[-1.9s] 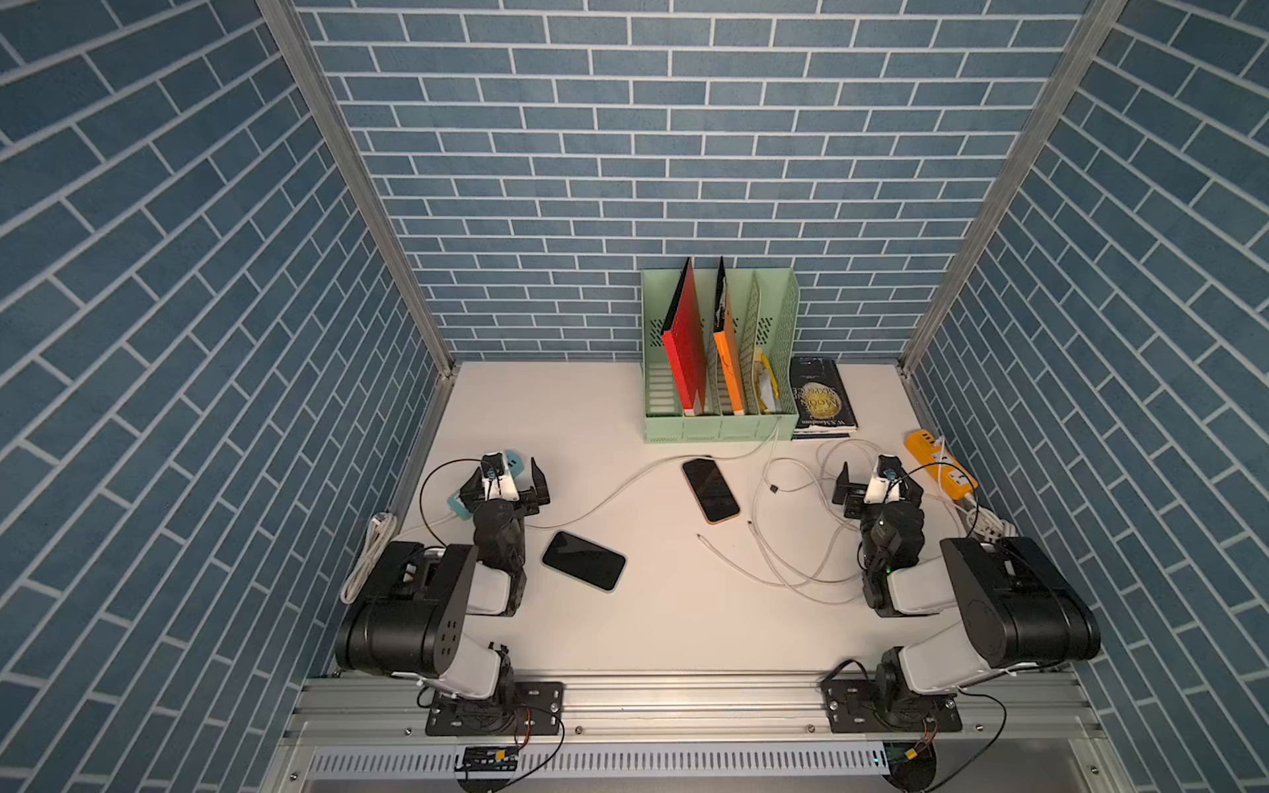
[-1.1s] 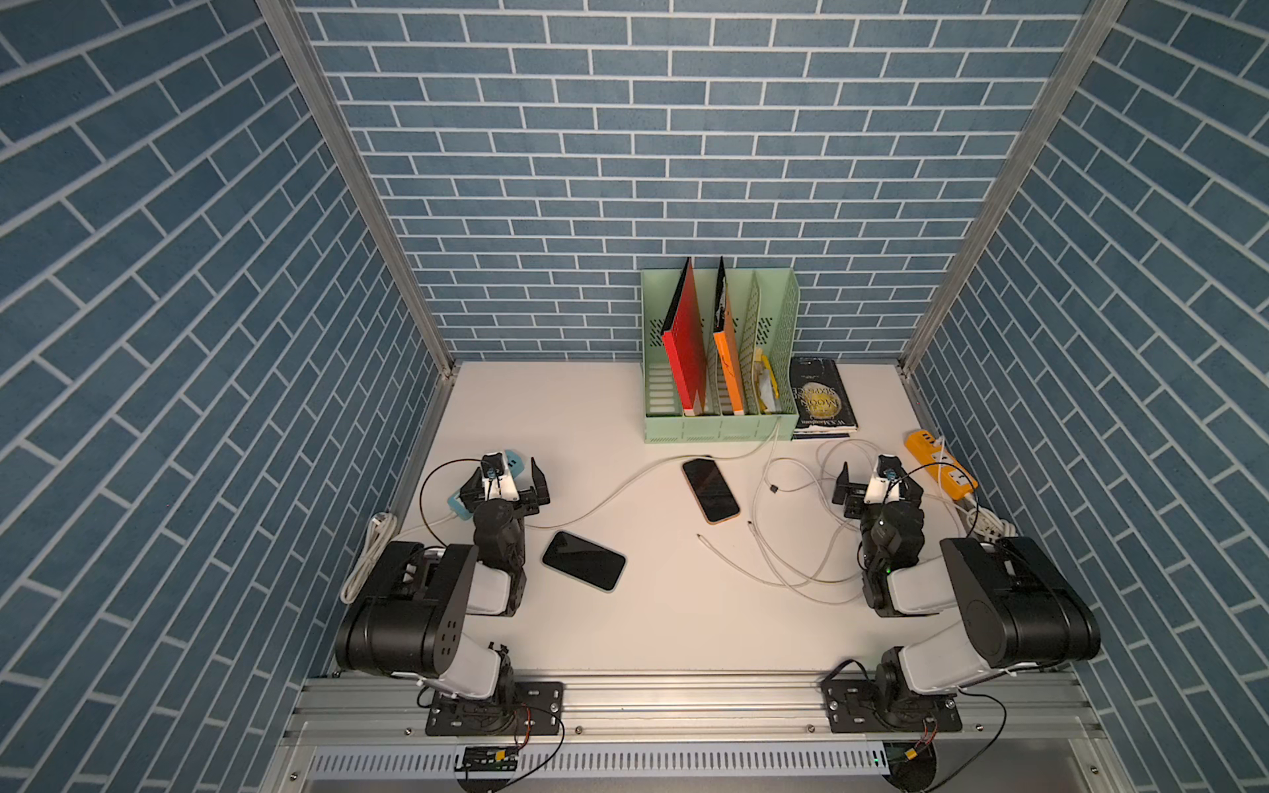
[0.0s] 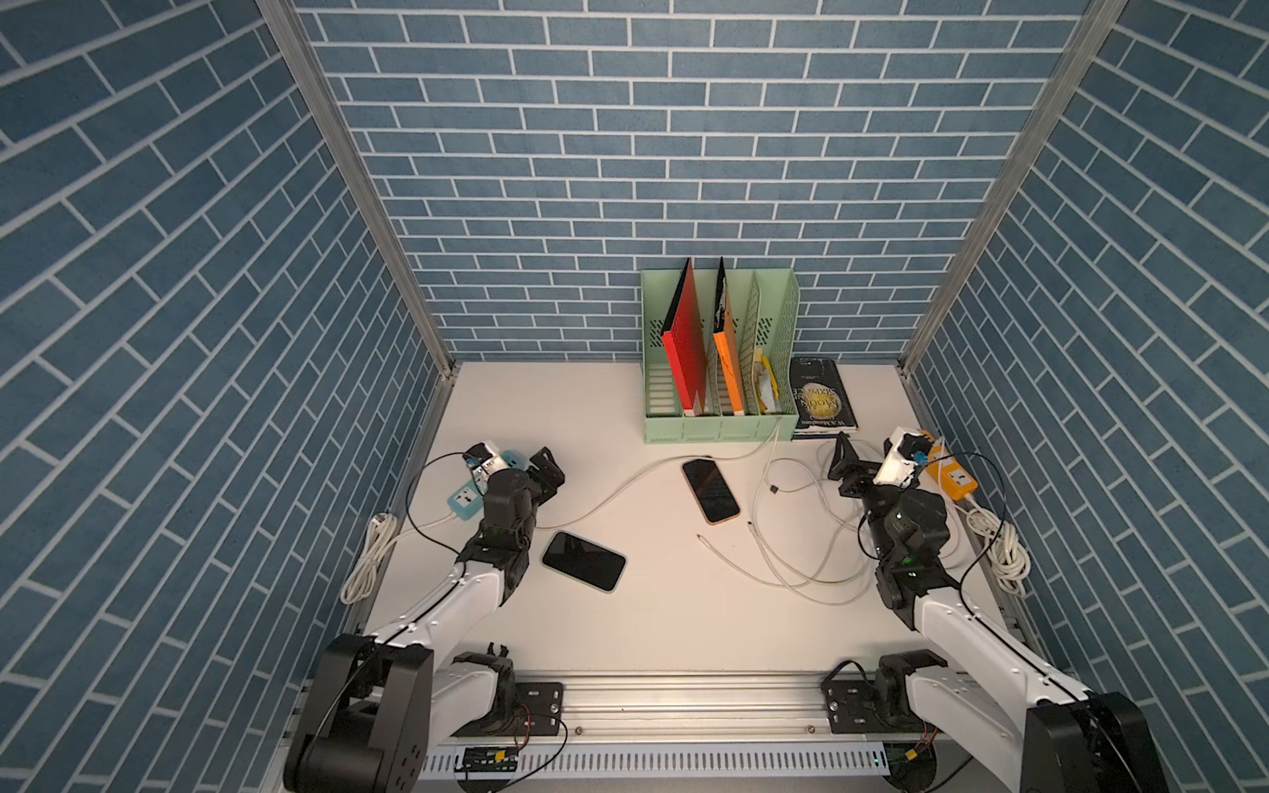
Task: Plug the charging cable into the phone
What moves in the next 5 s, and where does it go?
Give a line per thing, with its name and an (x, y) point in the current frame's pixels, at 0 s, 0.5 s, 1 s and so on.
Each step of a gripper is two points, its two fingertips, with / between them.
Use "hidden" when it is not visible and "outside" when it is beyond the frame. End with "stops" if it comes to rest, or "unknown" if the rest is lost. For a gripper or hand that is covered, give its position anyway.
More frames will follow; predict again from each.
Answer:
robot's left gripper: (517, 473)/(549, 450) (641, 488)/(673, 473) (694, 506)/(727, 493) (687, 538)/(716, 524) (693, 533)/(715, 523) (690, 541)/(706, 535) (700, 543)/(712, 539) (699, 540)/(711, 536) (698, 537)/(706, 534) (690, 532)/(693, 531) (671, 496)/(675, 495)
robot's right gripper: (840, 434)/(884, 440) (798, 458)/(836, 459) (793, 466)/(829, 468) (792, 467)/(827, 469) (794, 464)/(828, 466) (795, 465)/(829, 467) (800, 462)/(834, 464) (799, 465)/(833, 467) (798, 467)/(832, 469) (793, 469)/(821, 469) (755, 477)/(776, 465)

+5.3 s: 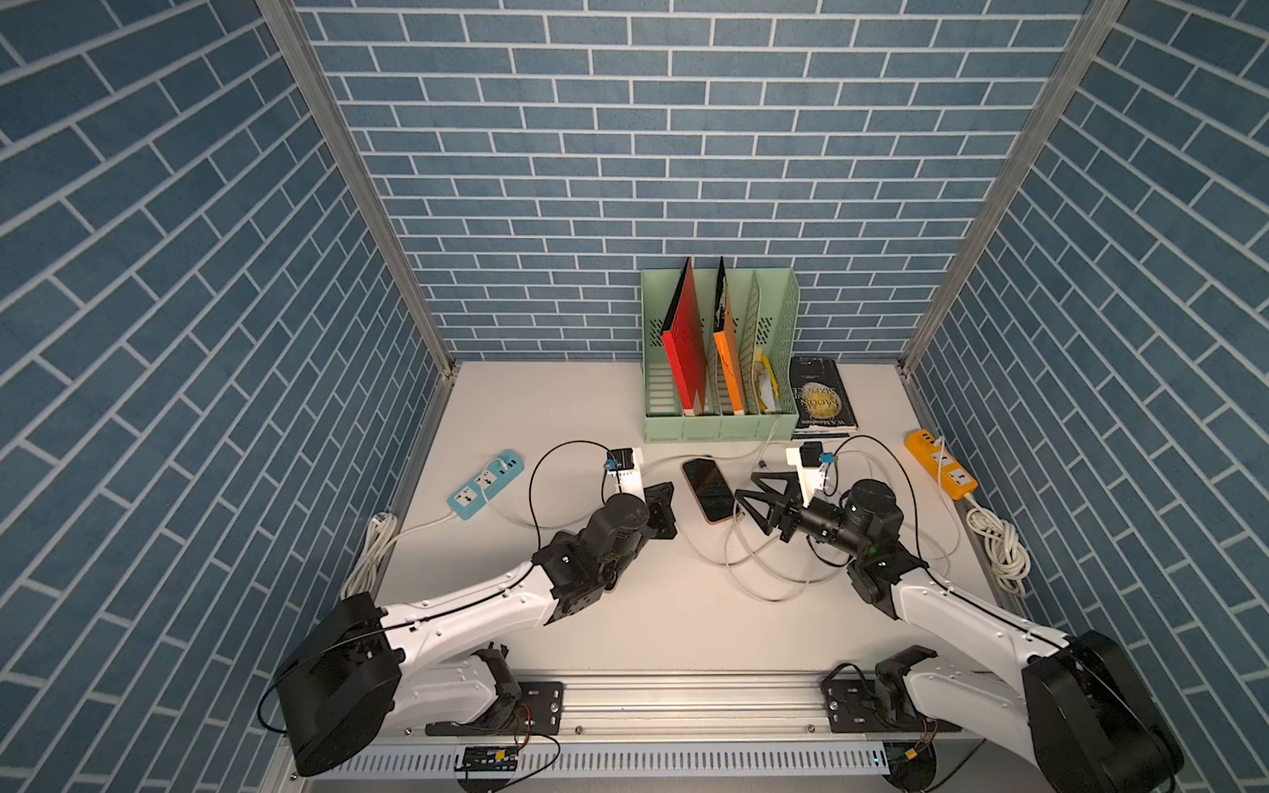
robot's left gripper: (669, 486)/(673, 486) (704, 485)/(707, 487) (707, 494)/(709, 496) (707, 496)/(709, 497) (706, 494)/(707, 495) (707, 494)/(709, 495) (710, 496)/(712, 497) (708, 504)/(709, 506) (709, 504)/(710, 505) (701, 497)/(714, 509) (595, 522)/(635, 492)
robot's right gripper: (736, 493)/(750, 477) (706, 516)/(709, 499) (705, 509)/(704, 500) (705, 510)/(703, 503) stops

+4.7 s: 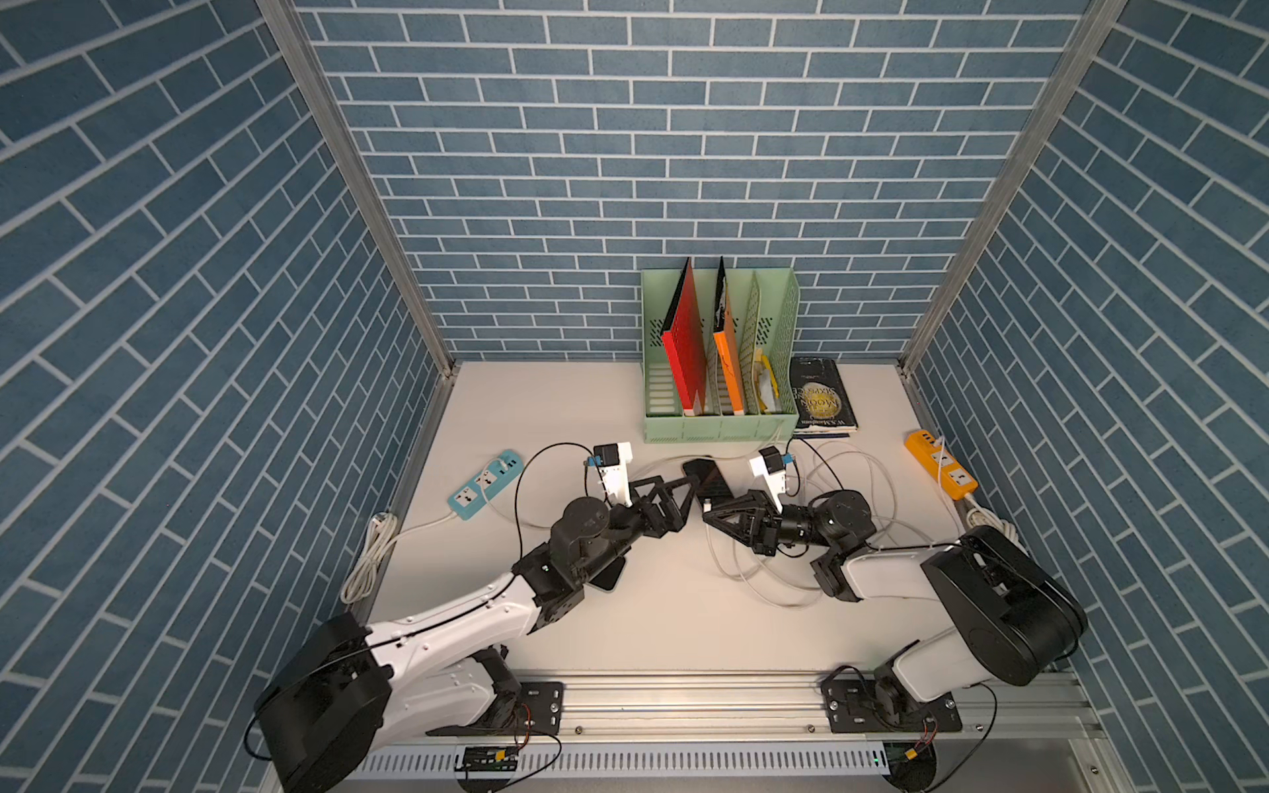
black phone with pale green case: (583, 559) (583, 559) (583, 559) (583, 559) (584, 559) (586, 559) (604, 545) (623, 508) (633, 487) stops
robot's left gripper: (663, 479)/(697, 480) (575, 556)/(614, 519) (574, 573)/(607, 530) (567, 580)/(597, 536) (564, 579)/(592, 535) (561, 573)/(588, 536) (567, 559)/(594, 530) (605, 492)/(640, 475) (614, 467)/(651, 453) stops
robot's right gripper: (705, 515)/(704, 513) (707, 511)/(707, 510) (707, 511)/(708, 510) (707, 511)/(708, 509) (707, 511)/(707, 509) (706, 513)/(707, 511) (706, 514)/(707, 512) (697, 526)/(698, 524) (673, 541)/(673, 540) (659, 540)/(660, 539) (652, 532)/(653, 531)

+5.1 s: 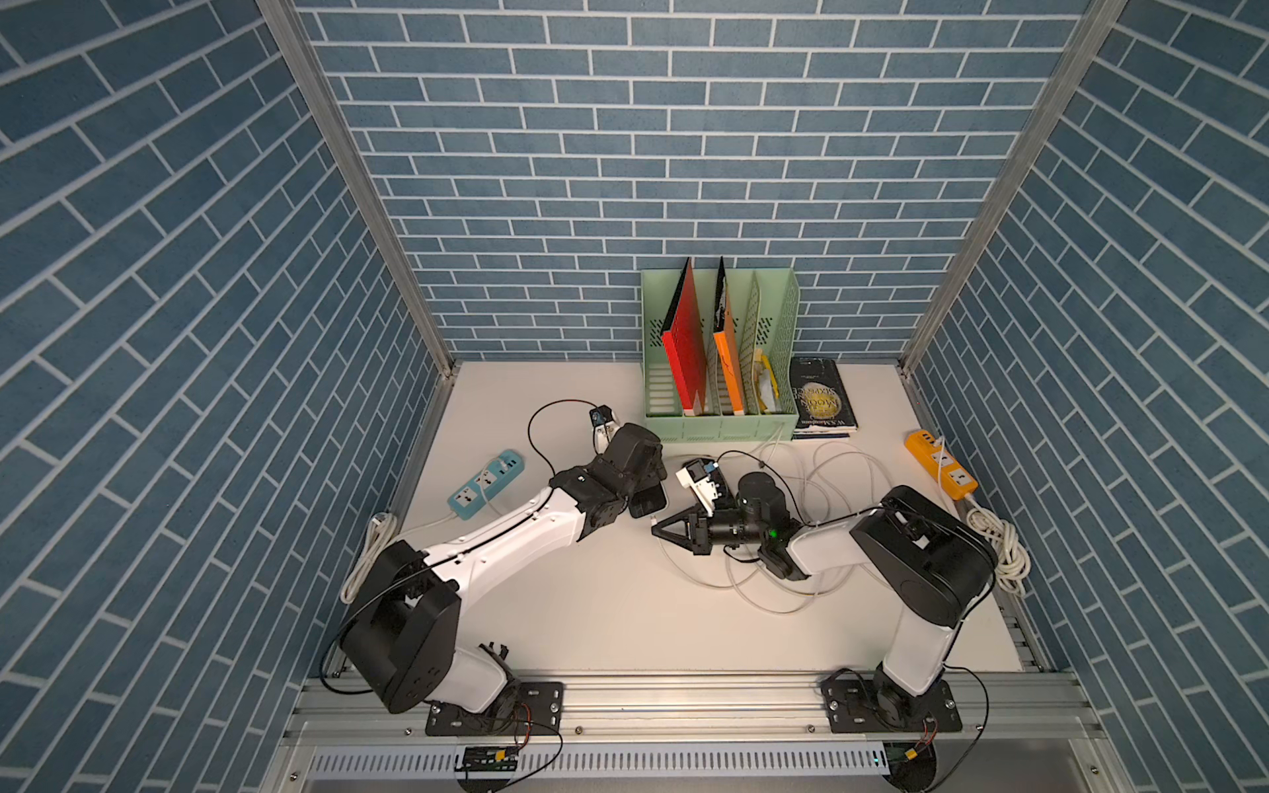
black phone with pale green case: (638, 482) (637, 484) (634, 490) (636, 492) (638, 495) (632, 506) (621, 523) (616, 533) (611, 543) stops
robot's left gripper: (617, 465)/(654, 452) (616, 467)/(654, 454) (615, 472)/(652, 459) (617, 475)/(654, 464) (617, 478)/(655, 466) (617, 485)/(654, 472) (598, 514)/(634, 497) (583, 548)/(618, 530) (571, 547)/(614, 523) (568, 534)/(612, 506) (575, 533)/(619, 506)
robot's right gripper: (652, 531)/(652, 530) (649, 532)/(650, 531) (649, 534)/(650, 534) (650, 537)/(651, 536) (650, 536)/(651, 535) (651, 527)/(656, 524) (677, 501)/(691, 493) (716, 486)/(740, 481) (729, 495)/(750, 492) (713, 532)/(732, 526) (714, 563)/(730, 557)

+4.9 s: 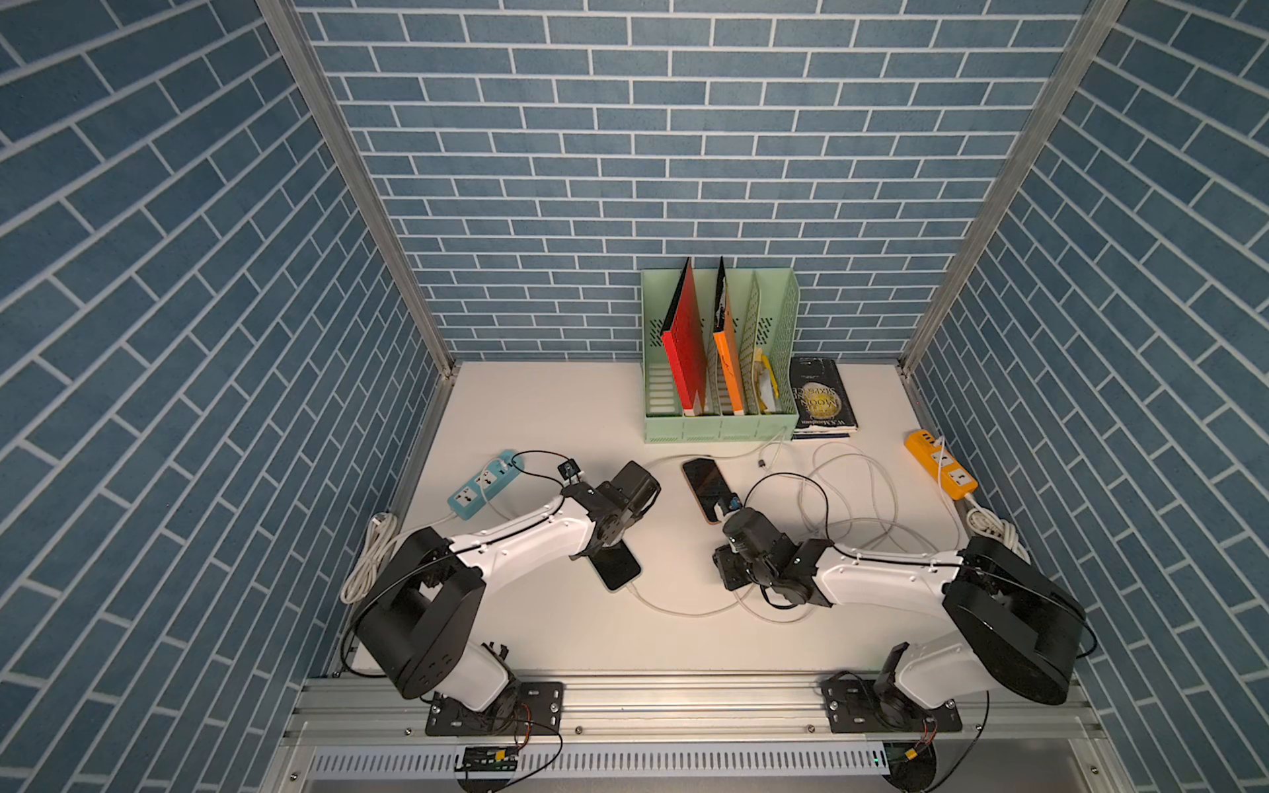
white charging cable: (819, 569) (819, 569) (817, 565) (815, 563) (813, 561) (811, 559) (811, 559) (800, 560) stops
robot's left gripper: (574, 533)/(618, 506) (578, 530)/(622, 503) (611, 523)/(644, 507) (668, 530)/(686, 526) (694, 522)/(709, 521) (697, 519)/(705, 517) (702, 518)/(705, 518) (698, 533)/(701, 534) (695, 561)/(696, 564) (683, 568)/(684, 570) (683, 570)/(684, 572)
robot's right gripper: (714, 559)/(731, 553) (719, 560)/(724, 558) (715, 547)/(716, 547) (704, 530)/(705, 530) (703, 533)/(704, 532) (702, 534)/(703, 533) (703, 534)/(704, 533) (722, 510)/(739, 500) (697, 488)/(727, 479) stops

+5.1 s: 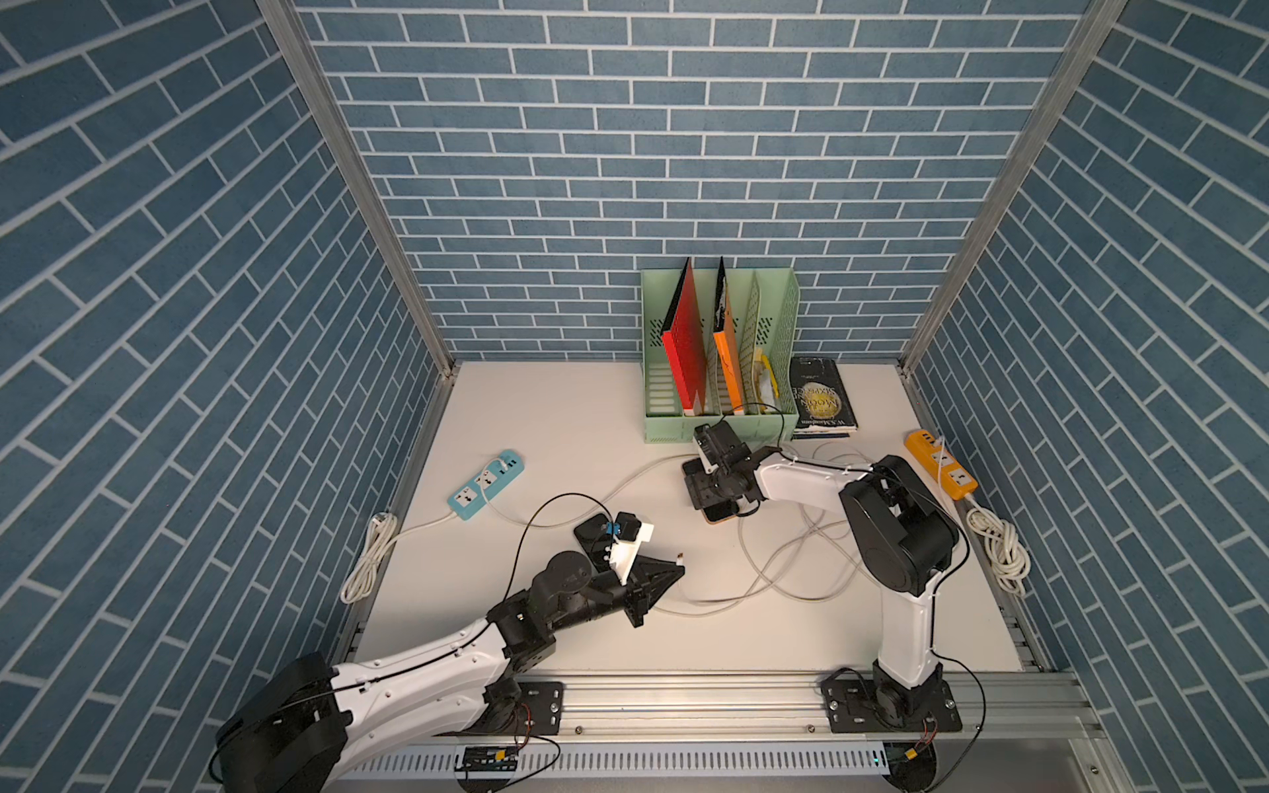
black phone with pink case: (710, 488) (704, 492) (700, 515) (712, 470) (716, 471) (719, 473) (718, 478) stops
robot's left gripper: (683, 570)/(684, 572) (683, 570)/(684, 572) (679, 573)/(681, 575) (685, 573)/(687, 575) (714, 564)/(715, 565) (722, 555)/(724, 557) stops
robot's right gripper: (692, 492)/(725, 481) (686, 497)/(718, 484) (682, 521)/(714, 505) (692, 472)/(728, 463) (701, 468)/(733, 467) (700, 468)/(732, 468) (700, 475)/(732, 474) stops

